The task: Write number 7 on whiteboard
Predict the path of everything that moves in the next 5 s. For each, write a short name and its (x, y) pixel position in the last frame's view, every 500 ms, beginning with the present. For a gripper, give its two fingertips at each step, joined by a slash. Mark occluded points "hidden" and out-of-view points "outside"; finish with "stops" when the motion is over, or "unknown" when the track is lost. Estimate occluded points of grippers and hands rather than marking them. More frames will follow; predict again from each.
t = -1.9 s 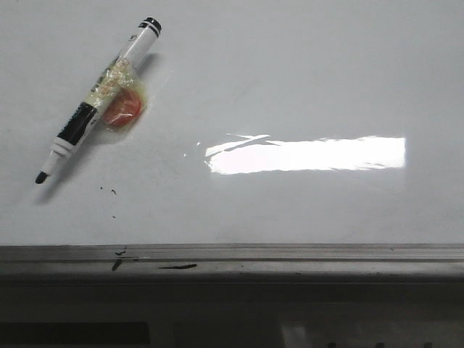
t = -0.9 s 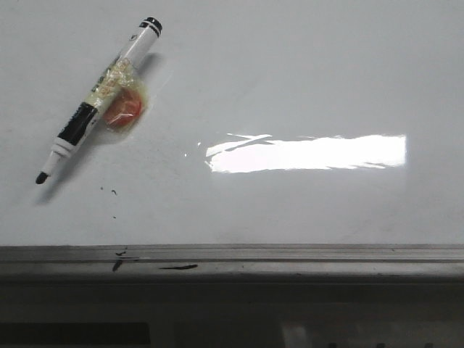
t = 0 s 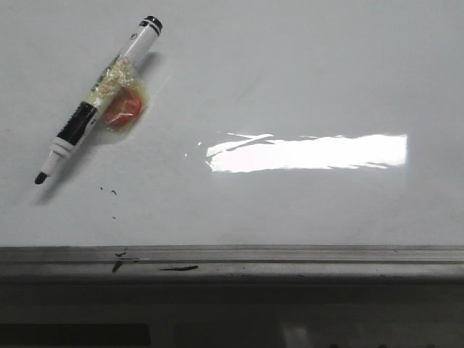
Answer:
black-and-white marker with taped red magnet: (102, 97) (102, 97) (102, 97) (105, 99) (129, 83) (147, 38) (148, 15) (147, 15) (146, 15) (191, 13) (218, 4)
left gripper: outside outside (28, 124)/(15, 114) (88, 134)/(74, 123) (126, 145)/(111, 131) (154, 110)/(142, 102) (166, 84)/(158, 81) (166, 85)/(160, 81) (165, 90)/(157, 85) outside outside

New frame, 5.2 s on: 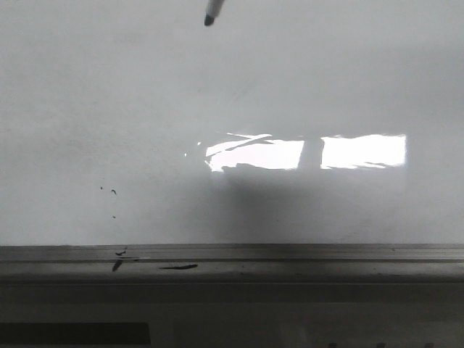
black-and-white marker with taped red magnet: (216, 0) hidden hidden hidden (194, 0) (235, 0) (268, 26) (333, 13) (378, 89) (384, 18) (319, 0)
right gripper: outside outside outside outside outside (218, 7)/(236, 7) (240, 33)/(259, 28) (304, 25)/(323, 19) (336, 128)/(353, 108) (339, 41)/(355, 33) outside

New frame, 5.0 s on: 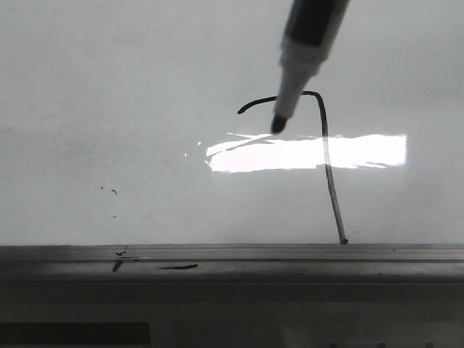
black-and-white marker with taped red magnet: (319, 0) (223, 7) (175, 0) (446, 43) (260, 0) (211, 0) (149, 0) (134, 2) (155, 22) (171, 70) (126, 87)
left gripper: outside (173, 136)/(165, 109) (212, 140)/(194, 112) (217, 129)/(204, 98) (197, 109)/(194, 80) (202, 36)/(189, 26) (181, 6)/(165, 1) (193, 30)/(178, 18) (204, 114)/(193, 98) (190, 194)/(177, 177) (147, 156)/(135, 140)
right gripper: outside (170, 22)/(199, 15) outside (431, 80)/(446, 65) outside outside outside outside outside outside outside

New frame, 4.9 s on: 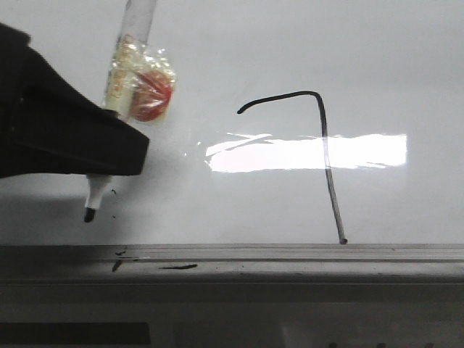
black-and-white marker with taped red magnet: (123, 87) (137, 87) (151, 87) (155, 109) stops
left gripper: (145, 157)/(130, 145) (155, 149)/(152, 119) (165, 141)/(173, 93) (184, 141)/(181, 88) (156, 6)/(67, 34) outside outside outside outside outside outside

